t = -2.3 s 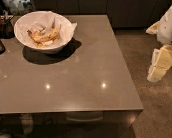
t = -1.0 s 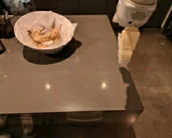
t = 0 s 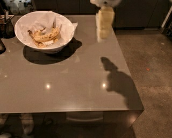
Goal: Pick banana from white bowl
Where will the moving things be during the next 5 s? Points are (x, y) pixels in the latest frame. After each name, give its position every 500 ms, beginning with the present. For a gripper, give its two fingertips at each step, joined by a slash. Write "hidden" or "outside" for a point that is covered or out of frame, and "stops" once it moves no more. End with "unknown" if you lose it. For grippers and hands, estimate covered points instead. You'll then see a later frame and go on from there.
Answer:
robot gripper: (102, 41)/(92, 2) (85, 29)/(75, 1) (76, 25)/(67, 3) (70, 26)/(63, 8) (67, 23)/(61, 7) (63, 27)/(57, 11) (60, 33)/(44, 3) (58, 36)/(44, 9) (56, 37)/(44, 14) (55, 39)/(45, 18) (53, 40)/(45, 23)

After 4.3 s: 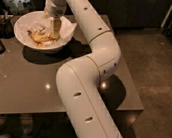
spotted yellow banana: (45, 37) (45, 37) (45, 37) (45, 37) (45, 37) (45, 37) (46, 37) (45, 36) (42, 29) (39, 23) (37, 24)
robot gripper: (55, 38)/(45, 17) (54, 40)/(45, 21) (52, 41)/(45, 25) (51, 43)/(45, 30) (51, 44)/(44, 32) (51, 44)/(45, 33) (51, 43)/(46, 35) (50, 42)/(46, 34) (46, 36)/(43, 28) (43, 30)/(40, 22) (42, 32)/(39, 24)

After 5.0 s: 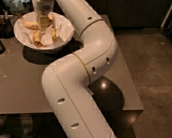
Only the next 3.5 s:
spotted yellow banana: (37, 24) (36, 25) (36, 26) (33, 24) (29, 21) (27, 24) (30, 35) (30, 43)
robot gripper: (42, 32)/(39, 24) (41, 33)/(38, 25) (40, 34)/(38, 25) (38, 32)/(35, 23) (33, 29)/(31, 20) (31, 33)/(29, 23) (33, 44)/(31, 34) (32, 53)/(32, 43)

